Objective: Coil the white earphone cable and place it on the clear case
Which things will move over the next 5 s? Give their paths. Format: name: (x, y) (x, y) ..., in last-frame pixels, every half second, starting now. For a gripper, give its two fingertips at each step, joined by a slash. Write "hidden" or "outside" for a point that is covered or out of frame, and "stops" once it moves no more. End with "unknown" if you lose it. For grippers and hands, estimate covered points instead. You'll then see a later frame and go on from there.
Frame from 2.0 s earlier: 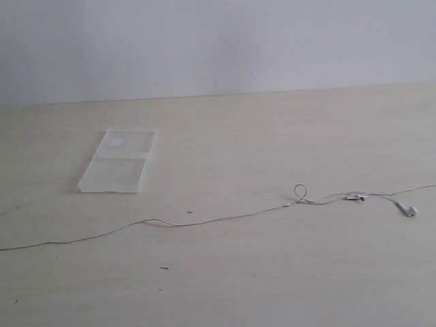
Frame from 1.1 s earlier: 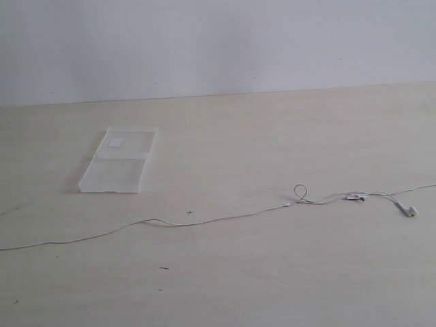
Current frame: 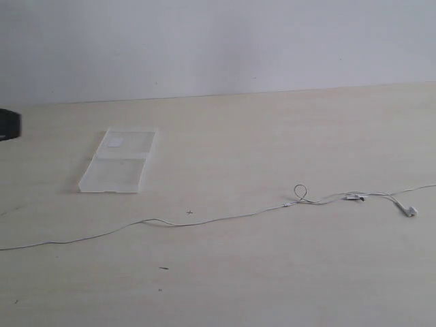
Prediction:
white earphone cable: (232, 217) (232, 217) (232, 217) (232, 217) (232, 217) (232, 218) (232, 219) (232, 207) (222, 164) (199, 132) (176, 129)
robot's left gripper: (11, 119)/(12, 119) (149, 189)/(157, 221) (156, 190)/(166, 219) (163, 204)/(169, 236) (168, 201)/(175, 231) (167, 205)/(174, 231) (168, 212)/(175, 234) (172, 205)/(173, 206) (164, 119)/(164, 120) outside outside

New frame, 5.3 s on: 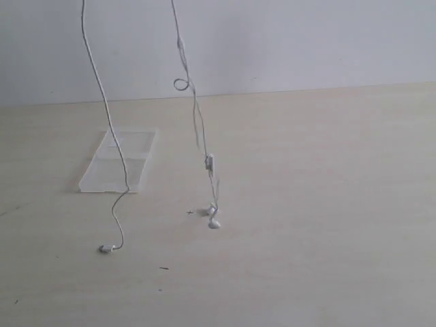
white earphone cable: (162, 127) (144, 143) (133, 155) (153, 138) (112, 153) (125, 140) (137, 126) (109, 152) (138, 140) (102, 155) (110, 161)
robot's right gripper: outside outside outside outside outside outside outside (250, 97)/(250, 97) (155, 72)/(159, 68) (118, 112)/(146, 78) (54, 151)/(90, 105)

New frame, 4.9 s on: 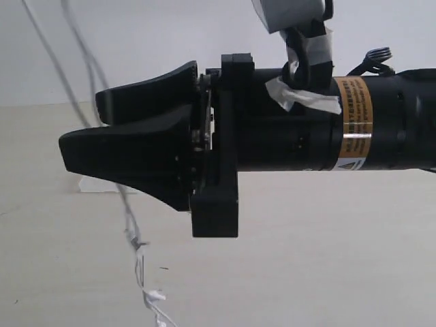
white earphone cable: (109, 163) (115, 150) (116, 160) (119, 161) (122, 161) (126, 155) (135, 148) (148, 147) (175, 125) (177, 130) (179, 135)
robot's right gripper: (57, 152)/(92, 106) (70, 128)/(108, 93) (70, 115)/(109, 85) (76, 110)/(104, 88) (80, 103)/(92, 93) (73, 107)/(96, 89) (75, 118)/(96, 101) (90, 113)/(90, 112) (140, 66)/(140, 66) (155, 15)/(156, 15) (162, 20)/(163, 20)

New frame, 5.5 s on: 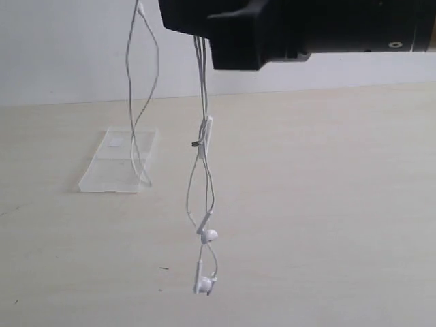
white earphone cable: (181, 140) (170, 132) (160, 125) (150, 118) (154, 110) (156, 103) (155, 97) (134, 109) (138, 94) (138, 92) (139, 90)
robot's left gripper: outside outside outside outside outside/(69, 9) (60, 16)/(107, 59) (101, 38)/(142, 84) (102, 36)/(148, 81) (122, 42)/(163, 87) (131, 33)/(170, 78) (134, 36)/(174, 87)
robot's right gripper: (156, 2)/(157, 2) (123, 65)/(124, 65) (114, 106)/(115, 106) (104, 43)/(105, 42) (100, 7)/(101, 7) outside outside outside outside outside outside

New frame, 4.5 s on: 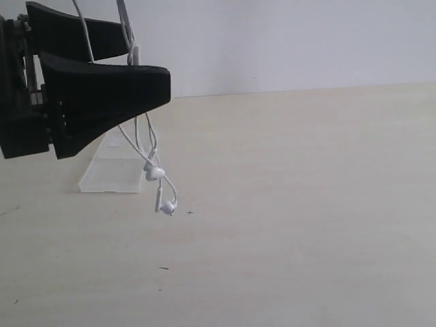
white earphone cable: (138, 92) (139, 90) (132, 95) (130, 92) (110, 102) (120, 96) (124, 96) (124, 94) (103, 94) (76, 87) (67, 78)
robot's left gripper: (131, 33)/(170, 78) (134, 36)/(174, 87) (136, 40)/(177, 91) (149, 45)/(183, 101) (155, 53)/(188, 108) (167, 70)/(175, 86) (168, 71)/(175, 85) (166, 70)/(173, 84) (131, 37)/(132, 38) (102, 20)/(103, 21) outside

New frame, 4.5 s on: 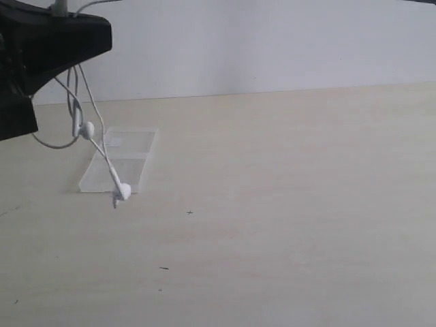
white earphone cable: (76, 87) (67, 79) (61, 77) (59, 84) (56, 85) (54, 83) (51, 79) (44, 71) (42, 66) (44, 65) (35, 53)
robot's left gripper: (106, 24)/(107, 25) outside (53, 5)/(54, 6) (47, 3)/(49, 4) outside outside outside outside outside (9, 3)/(10, 4) outside
robot's right gripper: outside outside (132, 29)/(133, 29) (115, 78)/(125, 78) (99, 105)/(139, 98) (89, 109)/(145, 97) (100, 94)/(158, 91) (81, 73)/(157, 90) (85, 67)/(153, 86) (104, 69)/(127, 74) (67, 44)/(140, 72)

